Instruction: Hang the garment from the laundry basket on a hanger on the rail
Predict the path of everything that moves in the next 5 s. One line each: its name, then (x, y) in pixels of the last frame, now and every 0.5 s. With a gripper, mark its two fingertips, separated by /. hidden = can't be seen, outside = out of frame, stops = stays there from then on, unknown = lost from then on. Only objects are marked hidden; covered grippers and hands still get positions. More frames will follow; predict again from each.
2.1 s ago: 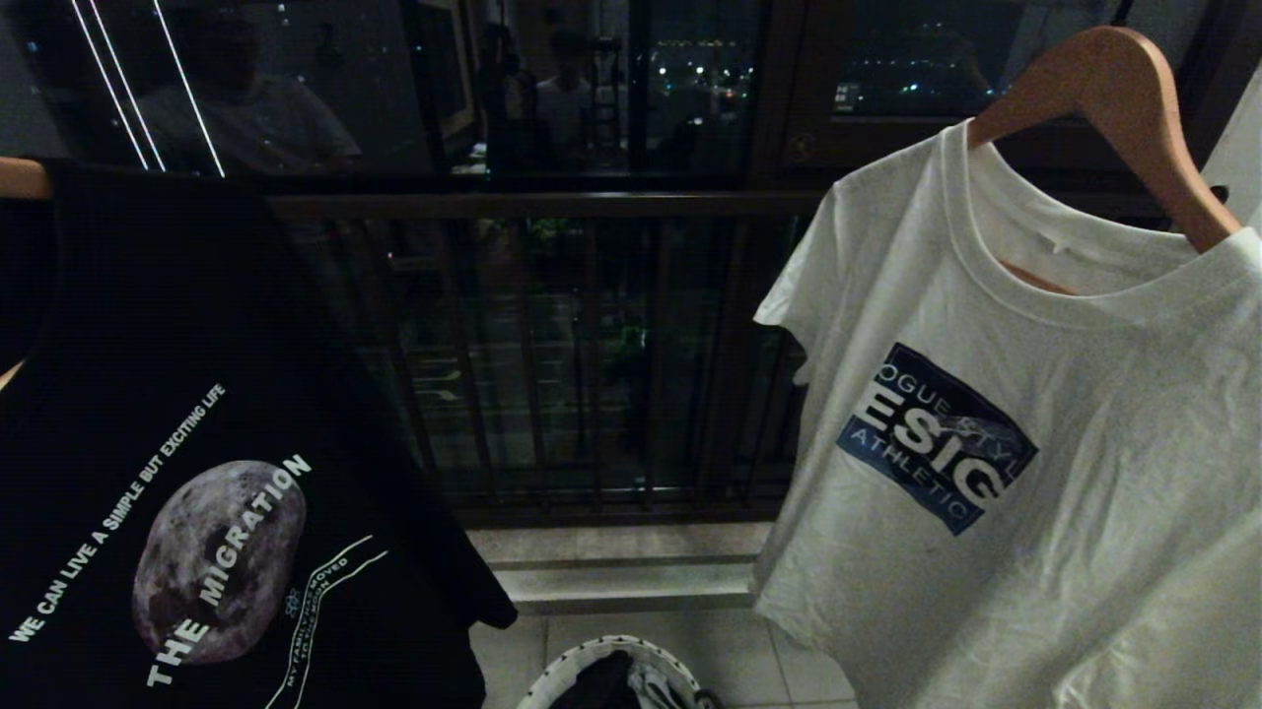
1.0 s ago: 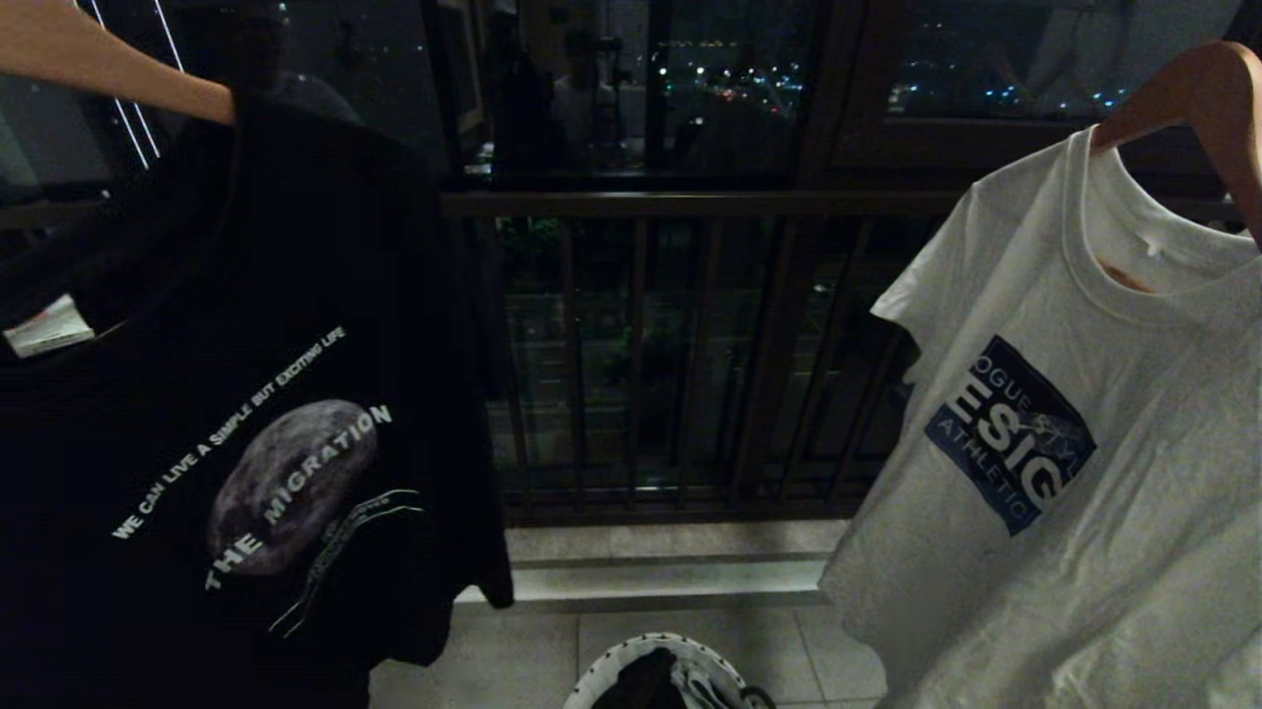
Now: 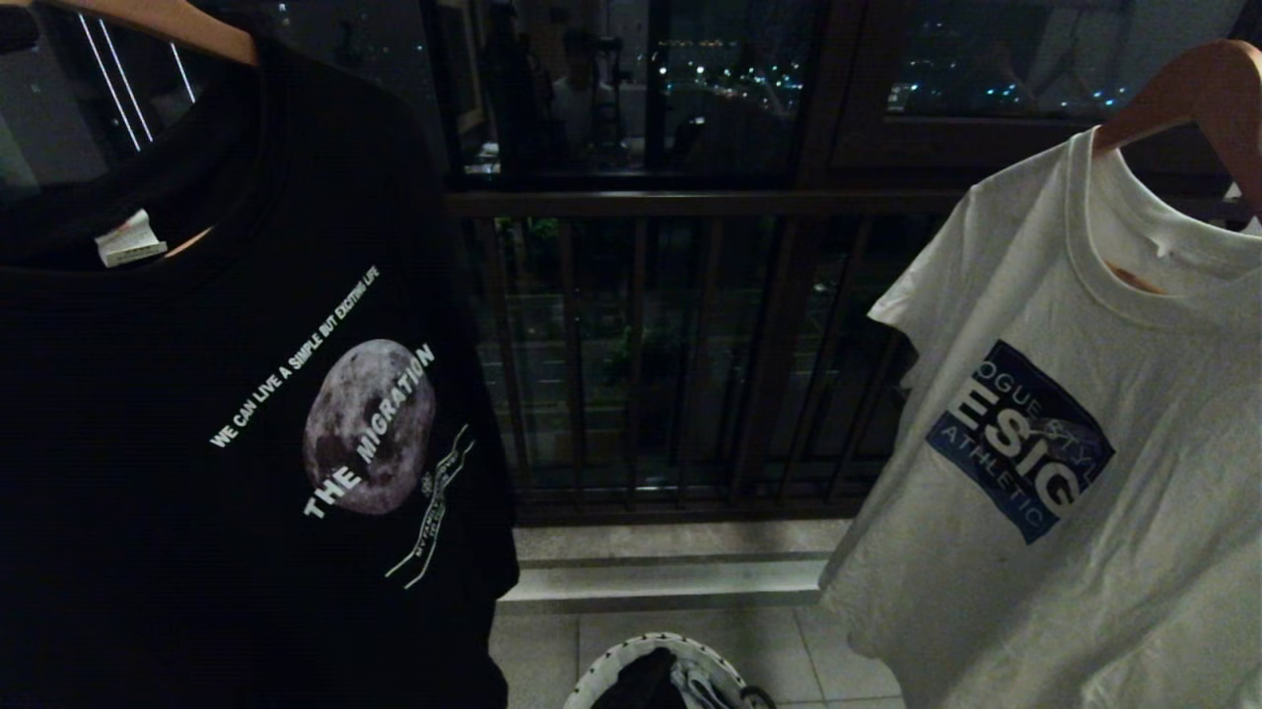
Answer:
black printed T-shirt: (241, 418) (241, 418) (241, 415) (241, 409) (241, 404) (243, 400) (245, 397) (245, 392) (250, 388) (275, 397) (276, 400)
wooden hanger: (59, 59) (84, 74) (104, 83) (119, 83) (134, 83) (141, 83) (148, 83) (158, 81) (183, 80) (205, 93) (206, 97)
robot's left gripper: outside outside (61, 37)/(87, 36) (82, 41)/(108, 40) (90, 23)/(115, 22) (118, 35)/(143, 36) (76, 23)/(104, 25) (118, 48)/(144, 51) (147, 47)/(172, 50) (171, 69)/(195, 72) (174, 69)/(198, 72)

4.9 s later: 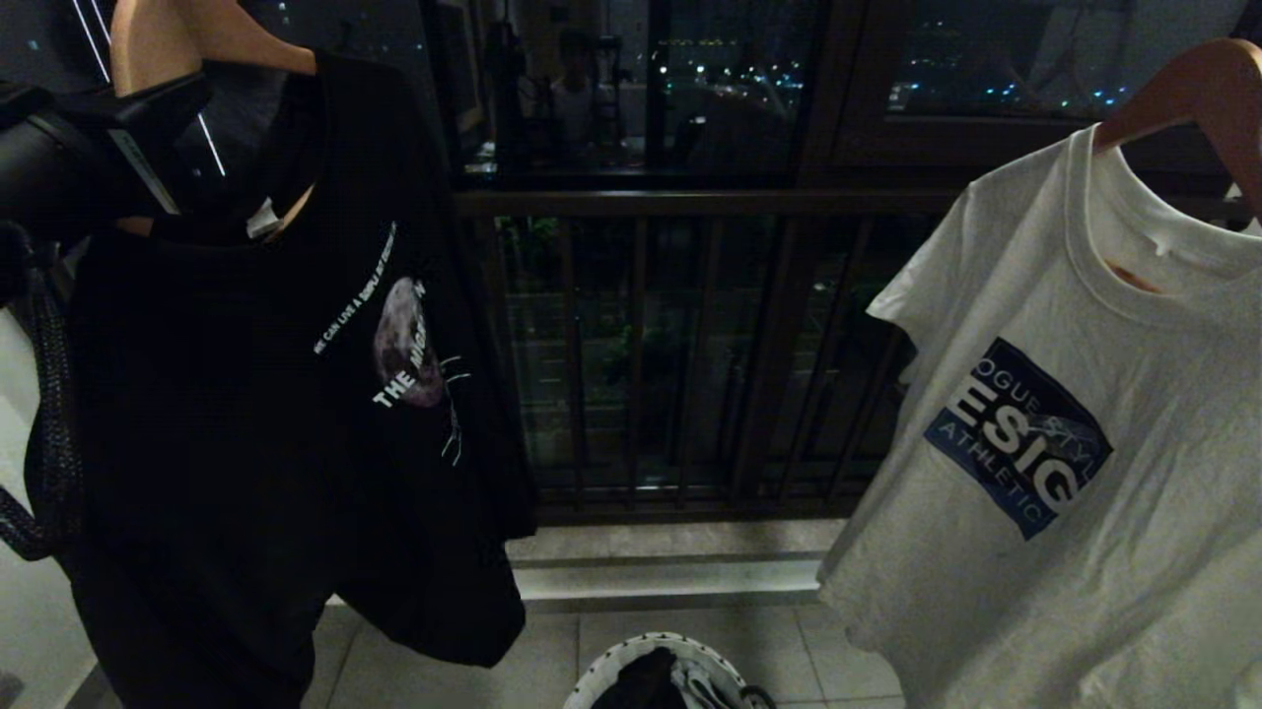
black printed T-shirt: (280, 394) (266, 416) (252, 437) (240, 450) (227, 463) (229, 461) (230, 460) (230, 463) (241, 453) (231, 457) (231, 461)
wooden hanger: (205, 91) (207, 114) (209, 138) (189, 144) (170, 150) (174, 149) (176, 148) (174, 150) (188, 146) (180, 146) (173, 147)
robot's left gripper: (166, 61)/(191, 64) (184, 78)/(208, 81) (96, 41)/(219, 56) outside/(171, 34) outside outside outside outside outside stops

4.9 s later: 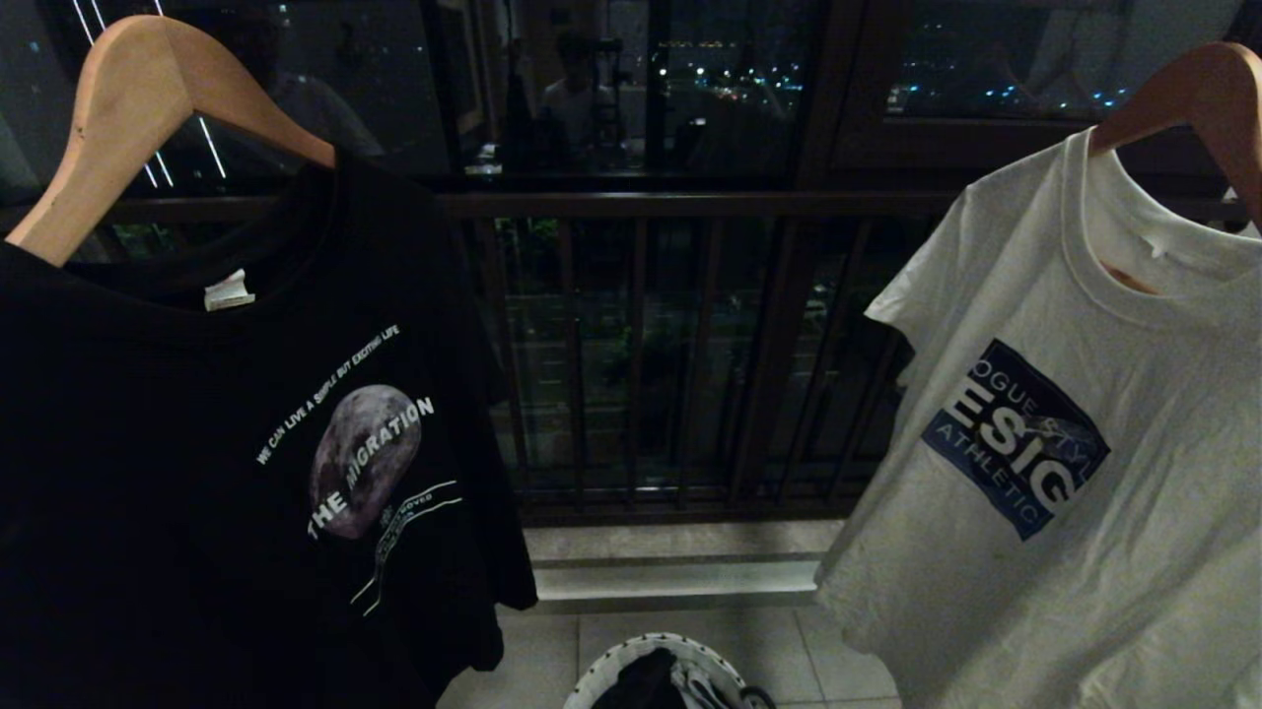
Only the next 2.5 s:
black printed T-shirt: (227, 463) (242, 457) (295, 422) (346, 394) (374, 378) (371, 376)
wooden hanger: (170, 148) (181, 144) (279, 121) (340, 106) (361, 102) (361, 102)

